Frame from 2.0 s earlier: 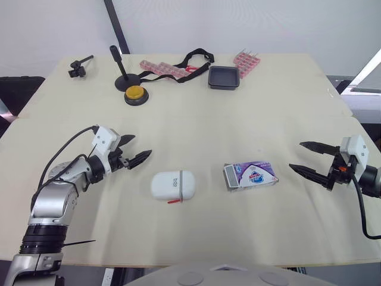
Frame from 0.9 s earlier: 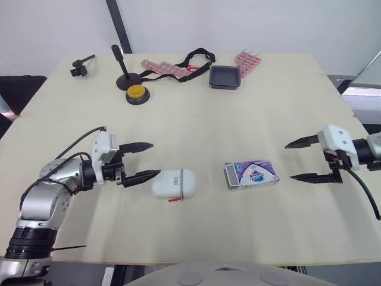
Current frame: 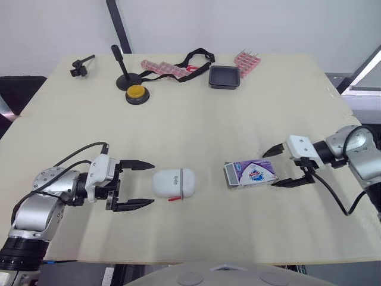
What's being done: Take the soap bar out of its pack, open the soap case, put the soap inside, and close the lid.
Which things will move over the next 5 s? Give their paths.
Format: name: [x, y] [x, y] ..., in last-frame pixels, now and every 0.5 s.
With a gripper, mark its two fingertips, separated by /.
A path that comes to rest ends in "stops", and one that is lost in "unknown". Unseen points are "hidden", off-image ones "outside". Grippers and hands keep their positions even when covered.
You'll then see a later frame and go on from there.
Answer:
purple and white soap pack: [252, 175] [252, 175] [252, 175] [252, 175] [251, 175] [255, 170] [261, 164] [269, 162] [279, 163] [295, 157] [310, 131]
right gripper: [262, 157]/[271, 185] [259, 157]/[267, 184] [262, 160]/[268, 184] [264, 161]/[268, 182] [266, 162]/[269, 181] [271, 157]/[274, 175] [278, 148]/[283, 164] [287, 145]/[292, 162] [297, 147]/[302, 164] [317, 144]/[317, 160] [335, 131]/[324, 139]

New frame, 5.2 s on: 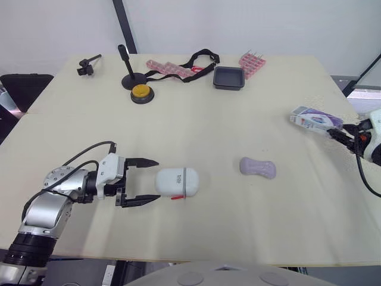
purple and white soap pack: [316, 121] [325, 130] stops
white soap case body: [169, 184] [169, 184] [169, 184] [169, 184] [169, 184] [170, 182] [173, 180] [174, 182] [174, 182] [182, 166] [191, 159]
white soap case lid: [189, 184] [189, 184] [189, 184] [189, 184] [190, 183] [191, 182] [192, 181] [193, 182] [194, 182] [204, 165] [214, 158]
left gripper: [160, 164]/[161, 196] [159, 162]/[161, 193] [159, 161]/[161, 193] [164, 165]/[163, 198] [168, 168]/[166, 199] [171, 166]/[169, 197] [174, 164]/[172, 194] [177, 167]/[174, 197] [177, 168]/[175, 196] [185, 151]/[186, 181] [193, 143]/[195, 174]
right gripper: [342, 126]/[327, 130] [344, 144]/[329, 149] [319, 117]/[297, 133] [278, 159]/[276, 189] [268, 168]/[270, 200] [268, 168]/[268, 199] [268, 170]/[268, 201] [268, 171]/[268, 202] [268, 171]/[268, 202] [247, 156]/[245, 175] [219, 155]/[215, 159]

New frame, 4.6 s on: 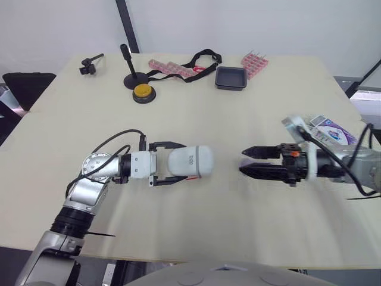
white soap case body: [184, 162] [192, 159] [193, 158] [193, 158] [194, 157] [196, 156] [196, 157] [193, 157] stops
white soap case lid: [206, 161] [215, 157] [216, 157] [216, 157] [218, 155] [220, 155] [245, 153] [308, 163] [303, 165] [293, 162] [292, 163]
left gripper: [187, 147]/[188, 177] [195, 142]/[196, 173] [195, 142]/[197, 173] [196, 142]/[198, 173] [196, 140]/[198, 172] [196, 140]/[199, 172] [196, 141]/[198, 172] [193, 141]/[196, 172] [192, 142]/[195, 172] stops
right gripper: [241, 153]/[239, 169] [213, 155]/[210, 156] [212, 157]/[208, 157] [211, 158]/[207, 158] [213, 156]/[209, 156] [215, 156]/[212, 156] [240, 154]/[237, 153] [313, 157]/[304, 172] [307, 158]/[302, 173] [297, 154]/[290, 169] [297, 144]/[287, 161]

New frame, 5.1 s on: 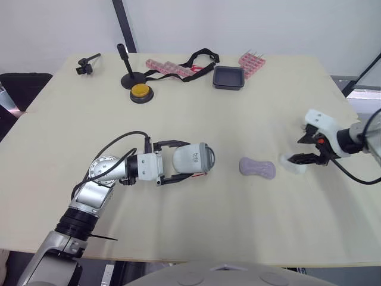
white soap case body: [192, 159] [189, 160] [187, 155] [191, 157] [197, 157] [192, 155] [180, 157] [176, 158] stops
grey ribbed soap tray: [196, 159] [193, 160] [192, 155] [197, 159] [210, 162] [215, 163] stops
left gripper: [190, 144]/[194, 173] [188, 145]/[190, 174] [187, 141]/[188, 169] [192, 143]/[189, 169] [199, 144]/[193, 168] [194, 143]/[189, 166] [183, 144]/[178, 169] [181, 143]/[177, 169] [174, 141]/[172, 171] [167, 164]/[169, 196] [169, 174]/[173, 207]
right gripper: [297, 142]/[288, 160] [281, 143]/[276, 169] [268, 174]/[266, 207] [263, 183]/[261, 217] [263, 179]/[260, 212] [266, 177]/[258, 205] [264, 187]/[253, 217] [258, 177]/[248, 206] [267, 170]/[257, 198] [261, 150]/[257, 179] [254, 145]/[251, 170]

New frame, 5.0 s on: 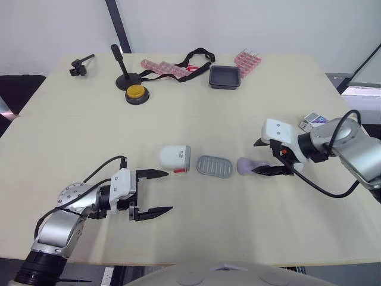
purple soap bar: [256, 167] [256, 167] [256, 168] [256, 168] [242, 157] [221, 158] [214, 164] stops
left gripper: [169, 174]/[173, 207] [170, 174]/[174, 207] [171, 173]/[175, 206] [172, 172]/[177, 206] [170, 169]/[176, 202] [166, 165]/[174, 196] [165, 165]/[173, 194] [166, 165]/[173, 195] [164, 154]/[170, 183] [170, 150]/[171, 177] [176, 146]/[173, 172]
right gripper: [254, 145]/[251, 170] [253, 154]/[251, 178] [254, 157]/[252, 178] [254, 161]/[253, 177] [242, 150]/[240, 166] [221, 151]/[219, 165] [214, 157]/[213, 171] [211, 153]/[209, 175] [224, 151]/[218, 178] [232, 158]/[222, 186] [239, 164]/[226, 195]

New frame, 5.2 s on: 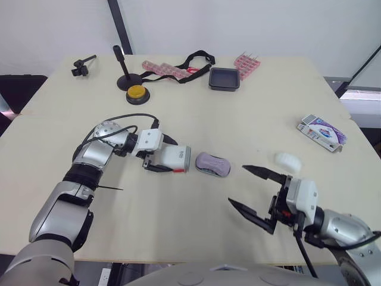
purple soap bar: [214, 164] [214, 164] [214, 164] [214, 164] [214, 164] [214, 164] [214, 164] [214, 164] [214, 164] [213, 163] [225, 167]
white soap case body: [176, 158] [176, 158] [177, 158] [177, 159] [175, 162] [174, 166] stops
grey ribbed soap tray: [213, 166] [213, 166] [213, 166] [213, 166] [213, 166] [213, 166] [213, 166] [213, 166] [213, 166] [213, 164] [224, 169]
left gripper: [178, 144]/[173, 170] [178, 145]/[174, 170] [178, 145]/[175, 171] [177, 146]/[175, 172] [176, 149]/[173, 175] [174, 152]/[171, 178] stops
right gripper: [242, 166]/[228, 198] [248, 165]/[235, 194] [255, 163]/[242, 189] [258, 161]/[246, 185] [249, 154]/[239, 179] [235, 147]/[228, 173] [212, 143]/[205, 167] [213, 152]/[206, 175] [211, 155]/[205, 177] [211, 155]/[206, 173] [224, 159]/[220, 179]

